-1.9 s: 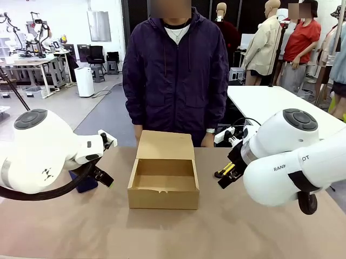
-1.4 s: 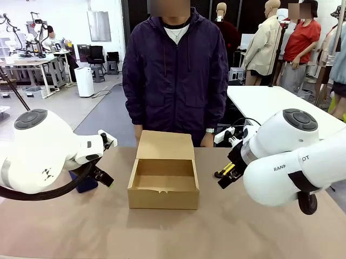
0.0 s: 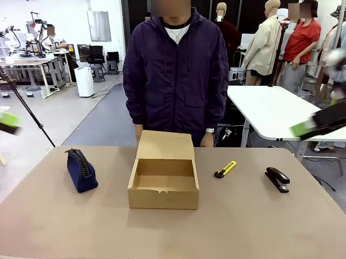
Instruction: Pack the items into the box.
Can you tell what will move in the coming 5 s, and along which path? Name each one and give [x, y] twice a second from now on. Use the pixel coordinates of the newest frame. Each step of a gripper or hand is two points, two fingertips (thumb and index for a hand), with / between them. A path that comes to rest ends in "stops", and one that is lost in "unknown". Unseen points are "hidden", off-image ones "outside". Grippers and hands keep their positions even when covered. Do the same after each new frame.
hand on the left: [141, 142]/[138, 147] [142, 140]/[139, 146] [156, 131]/[151, 137] [115, 124]/[95, 127] [108, 136]/[87, 143] [106, 137]/[86, 145] [106, 137]/[85, 145] [108, 136]/[89, 144] stops
hand on the right: [201, 146]/[205, 152] [201, 146]/[205, 152] [202, 146]/[205, 151] [203, 146]/[207, 151] [198, 145]/[202, 150] [193, 145]/[197, 151] [193, 147]/[196, 153] [195, 147]/[198, 153] [196, 147]/[200, 153] stops
robot's left gripper: [23, 126]/[24, 133] outside outside outside outside outside [4, 100]/outside [54, 121]/[26, 127] [55, 126]/[26, 131] [67, 132]/[40, 137] [85, 151]/[62, 154]
robot's right gripper: [293, 141]/[286, 136] outside outside outside stops

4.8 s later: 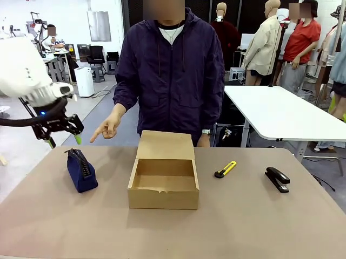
navy CAMPUS pencil case: [82, 171] [82, 171] [82, 171] [82, 171] [82, 171] [82, 171] [81, 170] [75, 159] [70, 149] [65, 140] [63, 135]
hand on the left: [110, 135]/[90, 142] [110, 135]/[91, 142] [109, 135]/[91, 142] [109, 135]/[90, 142] [119, 135]/[105, 142] [131, 135]/[124, 141] [141, 136]/[139, 141] [140, 139]/[137, 144] [138, 142]/[135, 147] stops
robot's left gripper: [80, 144]/[56, 148] [87, 152]/[64, 155] [87, 151]/[65, 154] [87, 149]/[64, 156] [87, 153]/[64, 160] [89, 160]/[67, 167] [88, 163]/[72, 169] [83, 166]/[78, 168] [80, 165]/[78, 166] [66, 130]/[64, 130] [64, 124]/[62, 124]

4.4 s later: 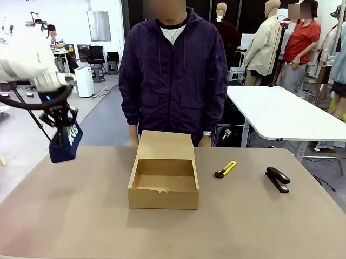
navy CAMPUS pencil case: [65, 141] [64, 136] [62, 131] [119, 126] [157, 132] [159, 151] [161, 164] [163, 176] [164, 179] stops
robot's left gripper: [69, 137]/[67, 137] [63, 123]/[61, 123] [67, 125]/[65, 125] [121, 111]/[120, 111] [159, 130]/[159, 130] [161, 151]/[161, 150] [165, 170]/[166, 169] [166, 176]/[167, 174] [164, 175]/[167, 169] [165, 167]/[169, 159] [150, 110]/[147, 110]

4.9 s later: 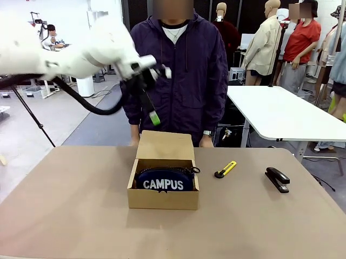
hand on the right: [200, 148]/[203, 153] [200, 147]/[203, 153] [200, 147]/[203, 152] [203, 141]/[205, 146] [224, 132]/[231, 140] [246, 132]/[265, 146] [247, 134]/[264, 147] [245, 134]/[262, 148] [244, 134]/[261, 148] [242, 135]/[256, 148] [239, 136]/[250, 147]
robot's left gripper: [158, 122]/[157, 119] [83, 79]/[82, 93] [28, 99]/[32, 121] [31, 93]/[35, 115] stops
robot's right gripper: outside outside outside outside outside outside outside outside [332, 148]/[312, 155] [326, 151]/[306, 159] [301, 162]/[282, 168]

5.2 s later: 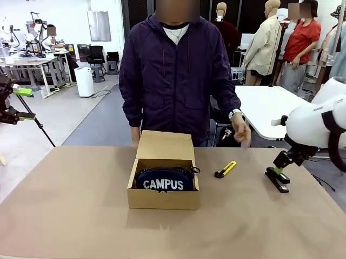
black stapler: [277, 180] [277, 180] [277, 180] [277, 180] [276, 180] [276, 180] [284, 167] [294, 157] [298, 162] [272, 138] [205, 132]
hand on the right: [238, 136]/[248, 147] [215, 144]/[220, 150] [204, 147]/[207, 152] stops
robot's right gripper: [296, 165]/[277, 171] [288, 171]/[270, 178] [282, 178]/[265, 184] [286, 177]/[268, 183] [280, 178]/[268, 180] [277, 178]/[270, 179] [282, 171]/[275, 173] [295, 151]/[288, 153] [299, 161]/[292, 164] [277, 140]/[270, 143] [197, 107]/[192, 114]

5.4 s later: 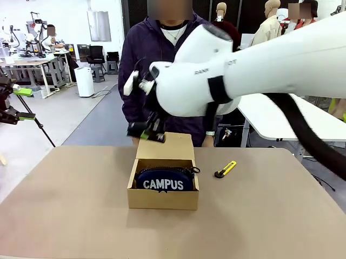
black stapler: [146, 133] [148, 155] [159, 165] [163, 174] [164, 180] hidden hidden hidden hidden hidden hidden
robot's right gripper: [147, 128]/[145, 135] [144, 164]/[143, 170] [154, 164]/[153, 171] [162, 175]/[161, 181] [162, 178]/[161, 184] [160, 179]/[159, 185] [161, 174]/[159, 188] [162, 165]/[160, 182] [183, 142]/[179, 150] [265, 129]/[263, 121] [340, 136]/[343, 119]

